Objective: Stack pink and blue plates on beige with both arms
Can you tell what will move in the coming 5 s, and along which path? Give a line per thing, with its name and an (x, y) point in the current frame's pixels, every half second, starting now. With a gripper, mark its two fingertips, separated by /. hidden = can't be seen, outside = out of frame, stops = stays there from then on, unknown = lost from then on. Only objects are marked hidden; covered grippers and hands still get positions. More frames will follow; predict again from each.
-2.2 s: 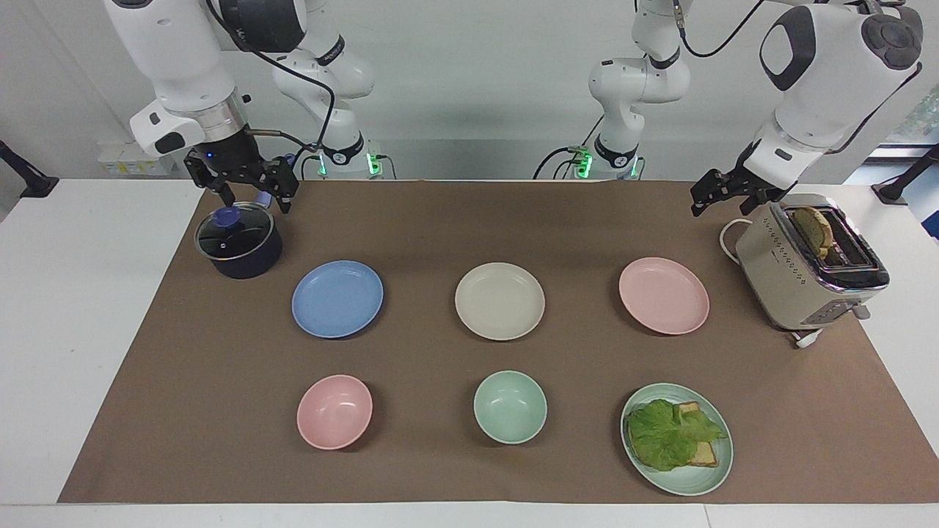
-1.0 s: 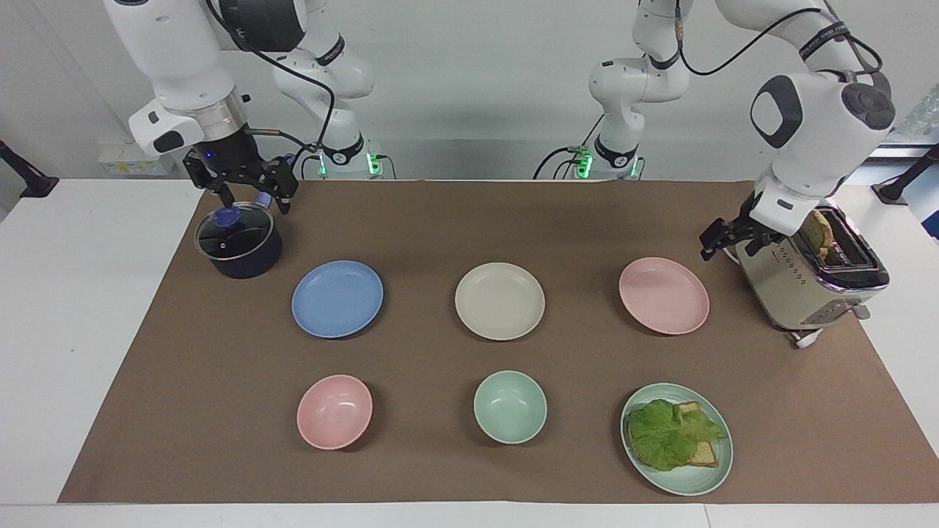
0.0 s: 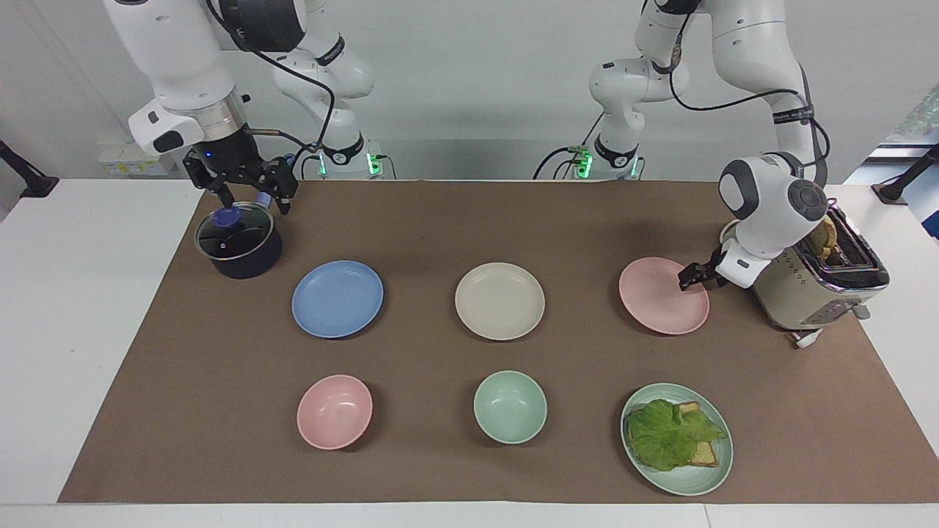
pink plate: (663, 295) (662, 295) (659, 291) (639, 283) (557, 284) (510, 293) (504, 299) stops
robot's left gripper: (684, 289)/(719, 284) (687, 290)/(705, 287) (696, 286)/(698, 286) (689, 270)/(691, 270) (578, 271)/(579, 270) (553, 286)/(554, 286) (546, 290)/(575, 287) (636, 304)/(674, 297) (715, 257)/(757, 253) (722, 243)/(767, 240) (721, 241)/(766, 237)
robot's right gripper: (232, 204)/(284, 210) (232, 204)/(284, 210) (232, 204)/(284, 210) (231, 204)/(283, 210) (231, 204)/(283, 210) (231, 204)/(283, 210) (227, 204)/(278, 210) (240, 238)/(287, 243) (256, 280)/(295, 282) (286, 295)/(313, 295) (294, 297)/(304, 297)

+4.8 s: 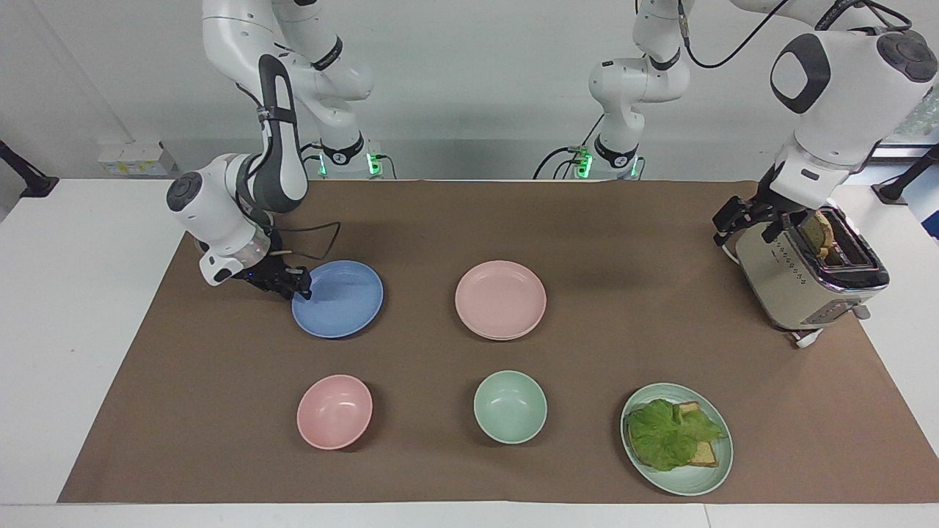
blue plate: (337, 298) (341, 302) (367, 298) (444, 295) (492, 294) stops
robot's right gripper: (288, 297)/(309, 296) (299, 298)/(300, 298) (317, 293)/(318, 293) (400, 288)/(401, 288) (449, 286)/(450, 286) (454, 288)/(455, 288) (446, 287)/(462, 288) (399, 277)/(439, 280) (276, 246)/(320, 253) (225, 199)/(274, 207) (228, 201)/(278, 208)

